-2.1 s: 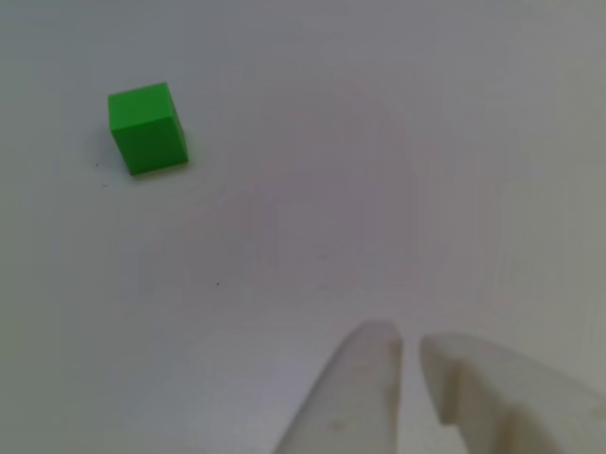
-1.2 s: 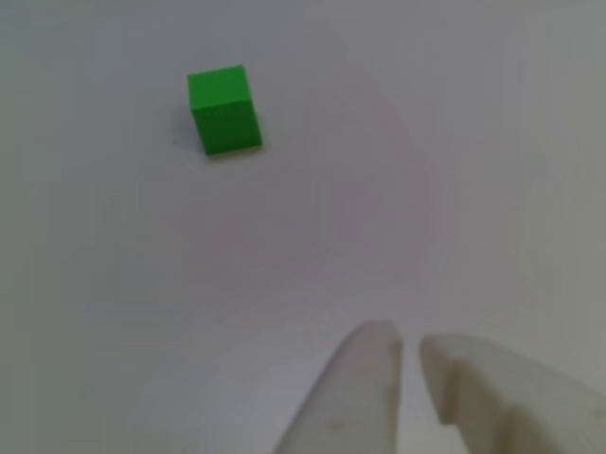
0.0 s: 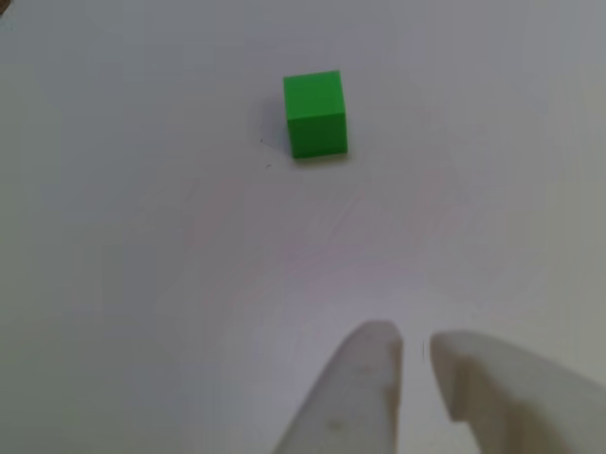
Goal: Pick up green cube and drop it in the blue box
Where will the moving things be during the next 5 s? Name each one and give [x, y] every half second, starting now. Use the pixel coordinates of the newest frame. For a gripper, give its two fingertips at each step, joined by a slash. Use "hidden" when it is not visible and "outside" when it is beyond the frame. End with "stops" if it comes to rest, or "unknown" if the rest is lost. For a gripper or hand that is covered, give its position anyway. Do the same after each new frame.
green cube: [316, 114] [383, 183] [389, 187] [391, 199] [397, 180] [413, 228] [435, 291] [466, 344] [487, 369] [498, 378] [500, 385]
white robot gripper: [384, 325]/[442, 337] [384, 325]/[604, 336] [384, 325]/[604, 345] stops

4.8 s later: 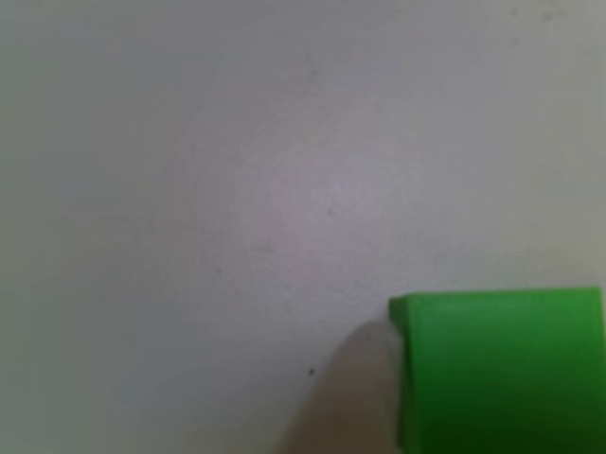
green cube: [500, 385] [500, 385] [503, 362] [506, 339] [508, 316] stops
white robot gripper: [384, 325]/[604, 345] [384, 325]/[604, 345] [383, 325]/[603, 339] [383, 325]/[600, 333] [382, 325]/[597, 326] stops

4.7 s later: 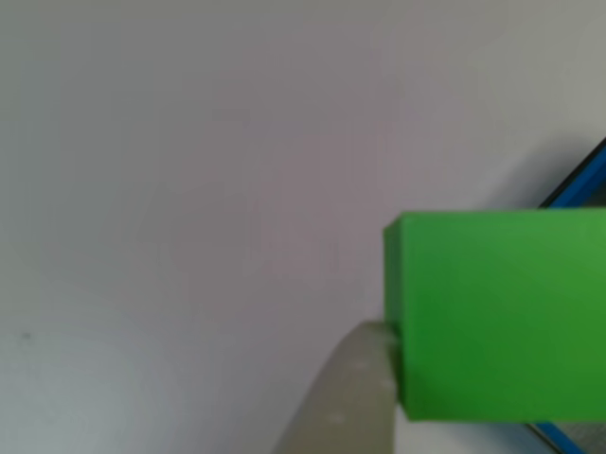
green cube: [508, 316] [508, 316] [508, 316] [508, 316] [508, 316] [494, 313] [426, 318] [386, 395] [369, 267] [495, 253] [502, 295]
white robot gripper: [382, 325]/[595, 326] [382, 325]/[595, 326] [382, 325]/[595, 326] [382, 325]/[595, 326] [382, 325]/[595, 326] [382, 325]/[597, 327] [384, 325]/[604, 329] [384, 325]/[604, 340] stops

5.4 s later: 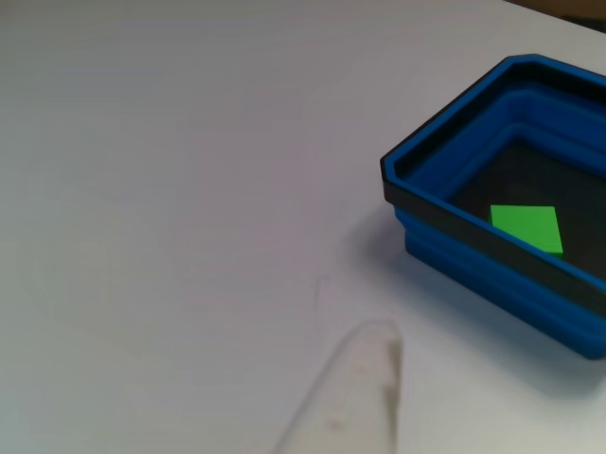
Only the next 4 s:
green cube: [526, 242] [553, 170] hidden hidden hidden hidden hidden hidden hidden
white robot gripper: [384, 325]/[604, 340] [384, 325]/[604, 340] [384, 325]/[604, 340] [384, 325]/[604, 340] [384, 325]/[604, 340] [384, 325]/[540, 332] [384, 325]/[504, 330] [384, 325]/[487, 332] [384, 325]/[470, 334]

